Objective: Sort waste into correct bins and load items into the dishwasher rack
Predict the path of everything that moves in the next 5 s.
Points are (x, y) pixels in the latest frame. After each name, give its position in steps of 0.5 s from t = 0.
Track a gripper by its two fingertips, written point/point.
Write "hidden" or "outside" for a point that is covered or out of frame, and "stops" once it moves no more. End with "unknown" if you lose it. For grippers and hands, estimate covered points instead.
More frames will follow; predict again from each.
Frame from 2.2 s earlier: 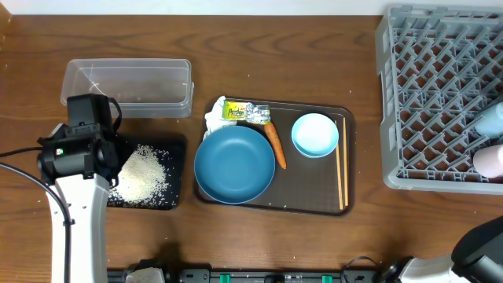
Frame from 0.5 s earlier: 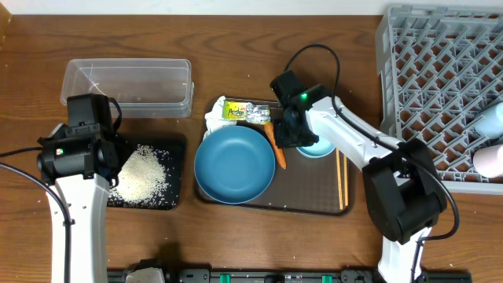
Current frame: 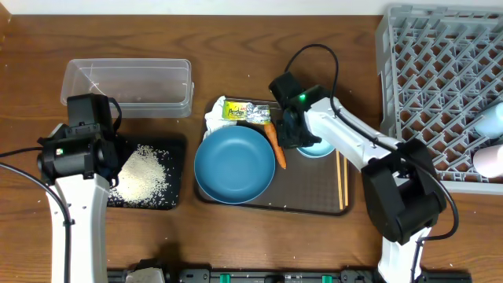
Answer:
small light blue bowl: (315, 135) (314, 138) (325, 117) (394, 56) (440, 35) (445, 48) (449, 54) (454, 63) (459, 71) stops
robot's right gripper: (290, 142)/(298, 141) (292, 146)/(294, 146) (294, 133)/(294, 133) (380, 41)/(380, 41) (445, 33)/(445, 33) (444, 49)/(444, 49) (448, 54)/(448, 54) (471, 57)/(471, 59) outside/(501, 57) outside (393, 62)/(425, 79)

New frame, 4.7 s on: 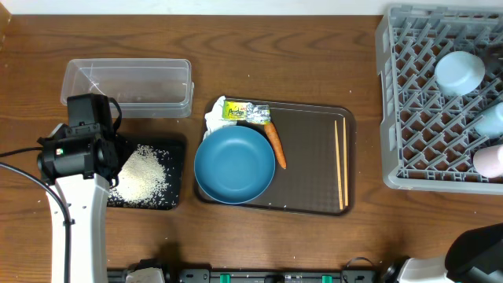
wooden chopstick: (339, 165) (339, 165) (339, 165) (339, 165) (339, 165) (339, 165) (335, 164) (329, 163) (357, 94) (410, 73) (429, 60)
robot's right gripper: (484, 47)/outside (357, 80)/(396, 93) (332, 119)/(357, 125) (322, 137)/(347, 140) (316, 140)/(340, 140) (319, 150)/(341, 150) (329, 154)/(329, 154) (328, 148)/(328, 148) (364, 78)/(364, 78) (433, 55)/(433, 55) (429, 50)/(432, 51)

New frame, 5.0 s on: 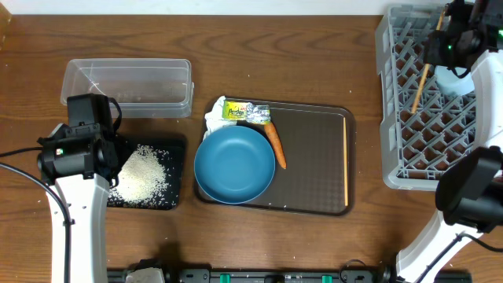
wooden chopstick: (345, 162) (345, 162) (345, 162) (345, 162) (345, 162) (336, 163) (327, 164) (355, 132) (407, 77) (416, 69) (400, 87)
robot's right gripper: (429, 50)/(432, 51) (398, 62)/(413, 64) (347, 96)/(381, 101) (317, 135)/(353, 136) (316, 143)/(348, 145) (325, 149)/(343, 150) (324, 151)/(324, 151) (335, 113)/(335, 113) (416, 43)/(416, 43) (418, 48)/(418, 48) (391, 53)/(419, 56)

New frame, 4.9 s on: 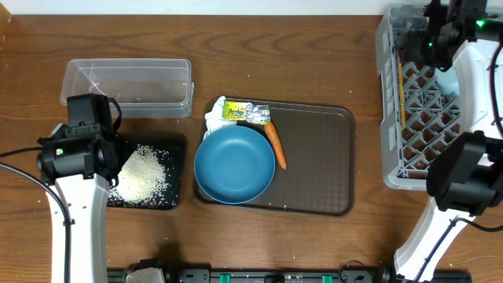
robot's right gripper: (398, 52)/(424, 55) (347, 61)/(372, 64) (255, 101)/(287, 93) (238, 118)/(273, 105) (241, 125)/(277, 114) (225, 151)/(257, 136) (206, 188)/(232, 170) (201, 203)/(224, 186) (211, 201)/(228, 189) (212, 199)/(226, 189) (213, 199)/(218, 196)

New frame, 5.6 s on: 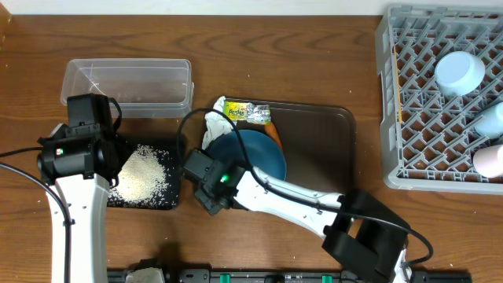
large blue plate: (246, 167) (242, 154) (296, 98) (412, 40) (481, 20) (495, 23) (499, 30) (501, 39) (501, 53) hidden (501, 44)
robot's right gripper: (214, 193)/(214, 193) (202, 182)/(202, 182) (265, 98)/(265, 98) (420, 29)/(420, 29) (495, 22)/(495, 22) outside outside outside outside outside outside

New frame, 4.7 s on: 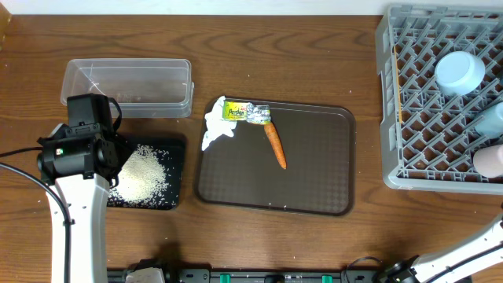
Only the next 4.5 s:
large blue plate: hidden (501, 44) hidden (501, 21) (501, 22) hidden (501, 24) hidden hidden (501, 41)
robot's right gripper: outside outside outside outside outside (478, 41)/outside (499, 43)/outside (495, 55)/outside (501, 56)/outside (497, 23)/(497, 23)

